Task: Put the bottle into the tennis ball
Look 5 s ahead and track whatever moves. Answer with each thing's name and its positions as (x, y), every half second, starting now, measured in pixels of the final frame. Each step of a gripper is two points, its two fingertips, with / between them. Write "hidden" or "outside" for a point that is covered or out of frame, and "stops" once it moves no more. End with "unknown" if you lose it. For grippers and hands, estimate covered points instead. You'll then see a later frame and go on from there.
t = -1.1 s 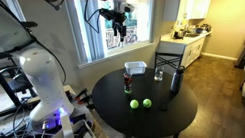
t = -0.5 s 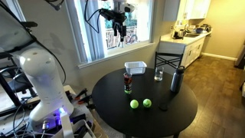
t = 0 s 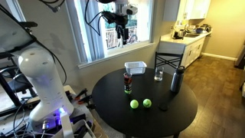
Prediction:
gripper: (124, 44)/(119, 39) (133, 57)/(131, 47) (141, 74)/(141, 62) (149, 83)/(148, 72) (146, 96)/(146, 85) (146, 96)/(145, 85) (155, 105)/(154, 94) (158, 108)/(157, 98) (156, 103)/(155, 93) (150, 107)/(149, 98) (147, 106)/(147, 99)

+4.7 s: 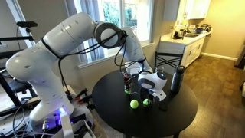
green tennis ball: (147, 103) (148, 103) (150, 98) (151, 88) (147, 79) (141, 73) (137, 72) (133, 73) (129, 74) (128, 78) (128, 82)
gripper: (148, 107)/(147, 98) (148, 105)/(148, 99) (150, 103)/(150, 97) (152, 91)/(152, 85) (147, 81)/(146, 75) (143, 74)/(141, 68) (136, 70)/(134, 64) (131, 72)/(129, 66) (130, 74)/(128, 66) stops

